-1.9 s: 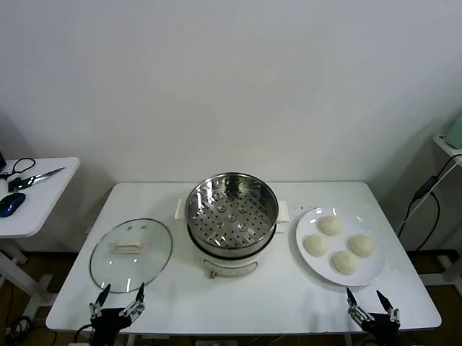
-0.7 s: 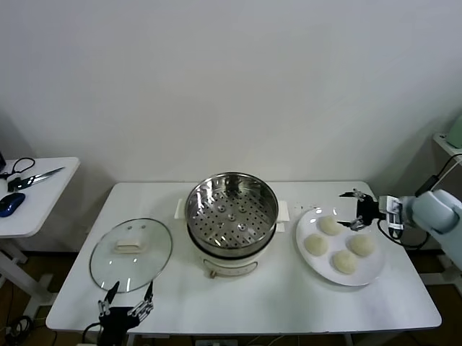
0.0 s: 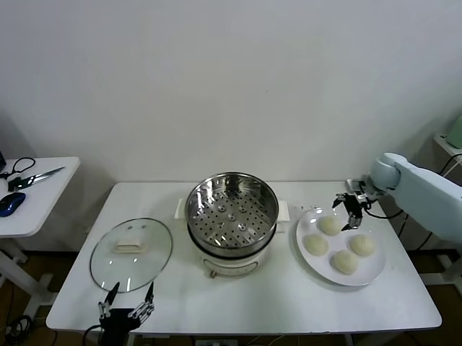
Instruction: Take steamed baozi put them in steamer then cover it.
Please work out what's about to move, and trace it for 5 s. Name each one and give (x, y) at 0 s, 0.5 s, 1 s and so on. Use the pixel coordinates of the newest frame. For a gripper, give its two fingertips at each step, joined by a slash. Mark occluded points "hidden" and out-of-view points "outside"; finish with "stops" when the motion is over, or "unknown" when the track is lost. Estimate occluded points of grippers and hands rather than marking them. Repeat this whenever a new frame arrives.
white baozi: (331, 226) (328, 225) (320, 213) (281, 154) (235, 181) (232, 199) stops
robot's right gripper: (335, 212)/(343, 235) (330, 219)/(335, 236) (319, 194)/(324, 209) (258, 150)/(273, 162) (227, 185)/(245, 188) (224, 198)/(241, 200) (221, 196)/(246, 200) (270, 166)/(294, 183) (326, 205)/(338, 231) (323, 231)/(328, 256) (317, 238)/(318, 256)

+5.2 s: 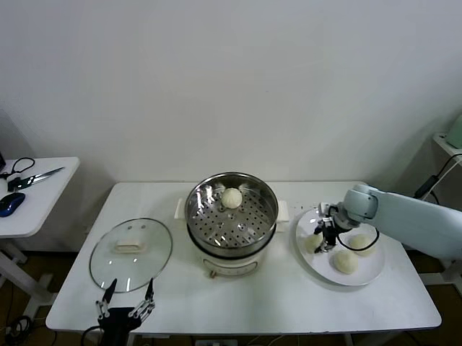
white baozi: (314, 244) (309, 200) (246, 159) (233, 178) (220, 196) (207, 215) stops
white baozi: (345, 262) (345, 262) (345, 262) (345, 262) (345, 262) (345, 262) (345, 262) (345, 262) (345, 262) (343, 259) (333, 237)
robot's left gripper: (117, 279)/(152, 278) (117, 277)/(152, 276) (114, 275)/(149, 273) (111, 274)/(147, 272) (111, 274)/(147, 272) (111, 273)/(147, 271) (115, 270)/(151, 268) (115, 273)/(151, 271) stops
robot's right gripper: (317, 236)/(318, 253) (307, 174)/(310, 192) (234, 161)/(238, 180) (211, 197)/(214, 216) (206, 207)/(209, 226) (219, 188)/(224, 214) (311, 192)/(319, 218) (344, 234)/(352, 261) (350, 251)/(357, 278) (346, 250)/(351, 272) (338, 231)/(345, 250)

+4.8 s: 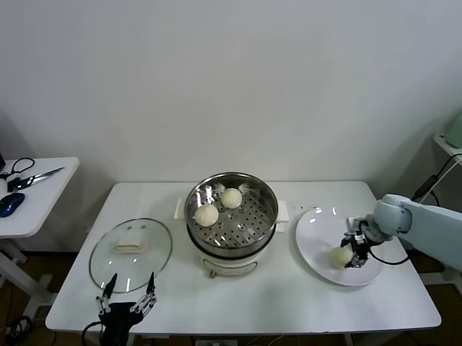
white baozi: (341, 257) (321, 205) (264, 204) (236, 236) (230, 236) stops
white baozi: (362, 245) (362, 245) (362, 245) (362, 245) (362, 245) (362, 245) (362, 245) (362, 245) (362, 245) (360, 236) (317, 179)
robot's right gripper: (343, 247)/(348, 268) (312, 186)/(326, 204) (247, 195)/(271, 203) (226, 234)/(249, 238) (219, 232)/(247, 236) (266, 178)/(292, 194) (352, 197)/(367, 222) (367, 226)/(377, 250) (365, 235)/(372, 257) (363, 231)/(368, 247) (319, 164)/(323, 180)

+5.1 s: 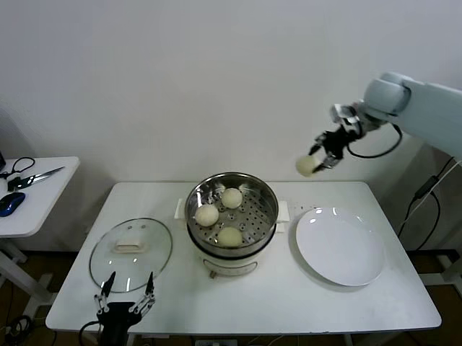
white baozi: (307, 166) (260, 189) (253, 208) (251, 215) stops
robot's left gripper: (115, 272)/(152, 272) (111, 273)/(147, 273) (110, 273)/(147, 273) (109, 273)/(146, 273) (107, 271)/(143, 271) (108, 260)/(143, 263) (92, 251)/(128, 257) (86, 245)/(107, 257) (108, 243)/(117, 257) (117, 231)/(124, 245) (120, 232)/(123, 240)
robot's right gripper: (302, 155)/(306, 173) (256, 182)/(262, 199) (256, 202)/(262, 219) (251, 199)/(259, 224) (258, 152)/(255, 178) (321, 140)/(302, 158) (353, 198)/(329, 206) (367, 246)/(340, 250) (372, 259)/(344, 261) (376, 267)/(347, 268) (374, 267)/(345, 268)

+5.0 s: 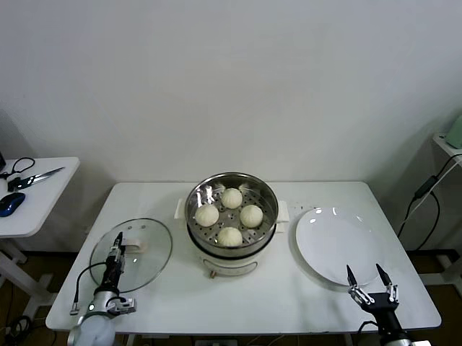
glass lid with white handle: (131, 255) (127, 235) (122, 214) (144, 198) (202, 196) (234, 203) (235, 209) stops
robot's left gripper: (120, 232)/(123, 240) (118, 234)/(118, 235) (93, 204)/(95, 205) (126, 169)/(128, 171) (194, 170)/(195, 172) (230, 179)/(230, 181) (226, 184)/(226, 186) (224, 186)/(224, 188) (223, 184)/(225, 194) (216, 184)/(229, 207) (154, 195)/(184, 209)
robot's right gripper: (374, 267)/(345, 268) (375, 265)/(345, 266) (376, 263)/(345, 264) (372, 263)/(341, 263) (373, 263)/(343, 264) (382, 264)/(351, 263) (384, 265)/(353, 264) (387, 265)/(355, 264) (382, 264)/(351, 264) (378, 265)/(348, 263) (373, 255)/(342, 253)

